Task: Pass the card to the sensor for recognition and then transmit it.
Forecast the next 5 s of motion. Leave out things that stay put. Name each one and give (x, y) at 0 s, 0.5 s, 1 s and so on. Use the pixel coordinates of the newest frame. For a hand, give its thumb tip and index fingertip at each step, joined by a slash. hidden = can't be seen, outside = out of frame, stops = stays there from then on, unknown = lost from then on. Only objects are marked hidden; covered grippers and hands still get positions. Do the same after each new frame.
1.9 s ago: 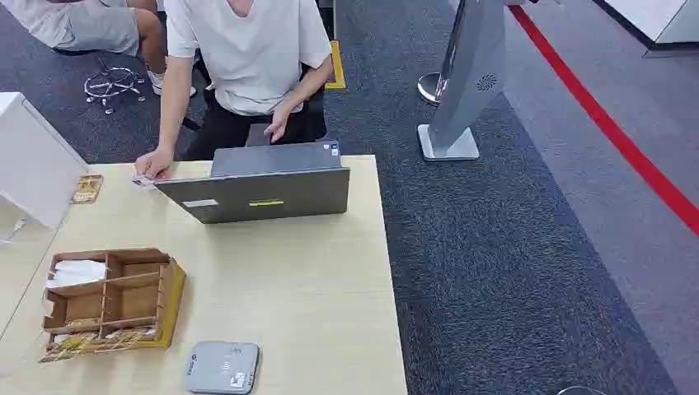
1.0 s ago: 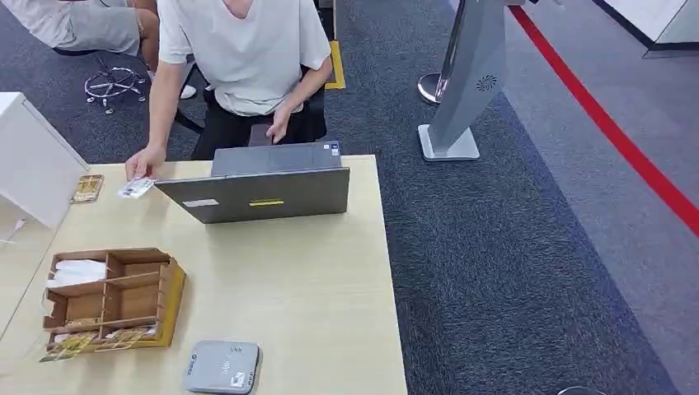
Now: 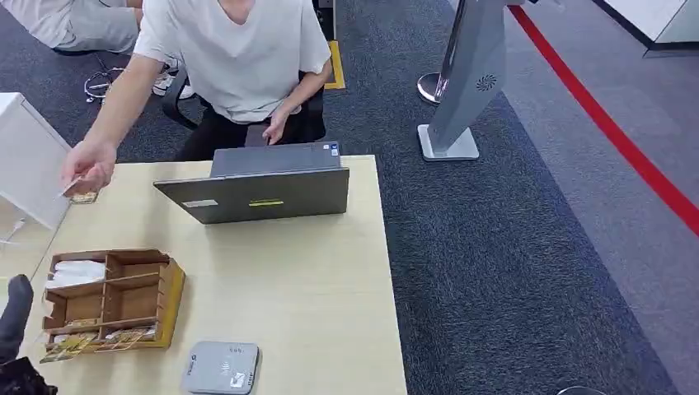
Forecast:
white ID card: (73, 187) (111, 202) (118, 199) (103, 191) (132, 212) (175, 270) (185, 326) (199, 349) (195, 346) (141, 267) (98, 187)
robot hand: (21, 277)/(0, 242) (96, 233)/(57, 182) (118, 204)/(97, 166) (106, 197)/(101, 171) (138, 214)/(134, 193) (182, 270)/(180, 254) (191, 328)/(190, 311) (203, 351)/(205, 332) (200, 350)/(202, 331) (155, 262)/(150, 248) (108, 188)/(101, 172)
human hand on the left: (66, 183)/(72, 191) (105, 199)/(113, 209) (119, 204)/(129, 216) (147, 164)/(149, 177) (185, 115)/(182, 124) (204, 93)/(200, 100) (208, 93)/(203, 100) (221, 109)/(214, 116) (285, 106)/(282, 115) (298, 127)/(291, 137) (169, 125)/(169, 143)
human hand on the right: (263, 135)/(269, 144) (268, 137)/(273, 144) (269, 137)/(275, 144) (265, 136)/(271, 143) (256, 134)/(260, 143) (249, 132)/(253, 142) (256, 131)/(261, 141) (260, 130)/(265, 140) (255, 129)/(260, 140) (249, 133)/(253, 143) (255, 134)/(259, 144)

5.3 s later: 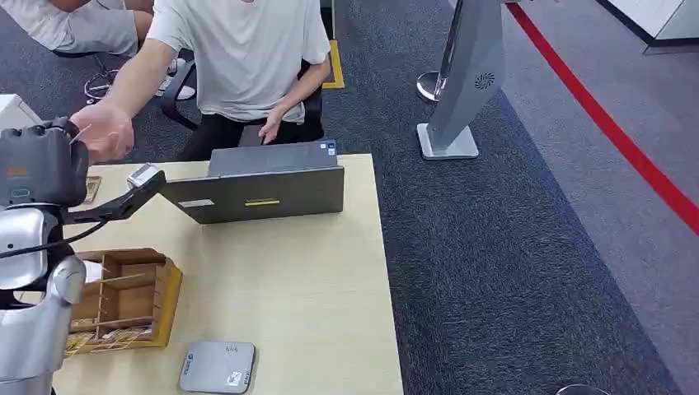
white ID card: (74, 139) (140, 162) (167, 174) stops
robot hand: (80, 145)/(72, 127) (104, 168)/(74, 104) (130, 245)/(99, 167) (139, 336)/(118, 258) (136, 384)/(119, 306) (124, 380)/(104, 306) (137, 374)/(109, 303) (111, 385)/(76, 318) (98, 383)/(59, 320) (123, 363)/(94, 300) (141, 362)/(121, 298)
human hand on the left: (79, 122)/(84, 145) (134, 156)/(126, 169) (164, 159)/(142, 167) (187, 156)/(160, 164) (208, 152)/(178, 159) (218, 137)/(186, 144) (198, 159)/(169, 165) (211, 146)/(180, 152) (213, 146)/(182, 151) (195, 160)/(174, 164) (205, 146)/(182, 157)

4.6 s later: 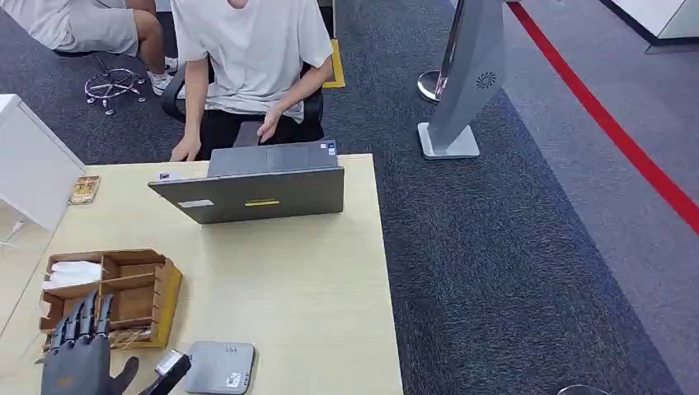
yellow printed card: (120, 339) (120, 339) (120, 339) (120, 339) (120, 339) (119, 340) (119, 340) (117, 326) (113, 261) (112, 225) (110, 189)
robot hand: (134, 359)/(109, 295) (143, 362)/(124, 299) (138, 357)/(116, 294) (126, 357)/(100, 294) (119, 360)/(90, 296) (112, 358)/(92, 310) (105, 355)/(96, 326) (97, 339)/(96, 326) (87, 277)/(83, 262) (94, 229)/(82, 197) (101, 182)/(80, 132)
human hand on the left: (191, 160)/(174, 165) (209, 143)/(185, 155) (210, 142)/(183, 153) (197, 156)/(174, 162) (185, 162)/(166, 167) (185, 160)/(166, 166) (188, 156)/(168, 163) (189, 152)/(168, 160) (178, 151)/(158, 160) (144, 156)/(140, 166) (111, 161)/(121, 171)

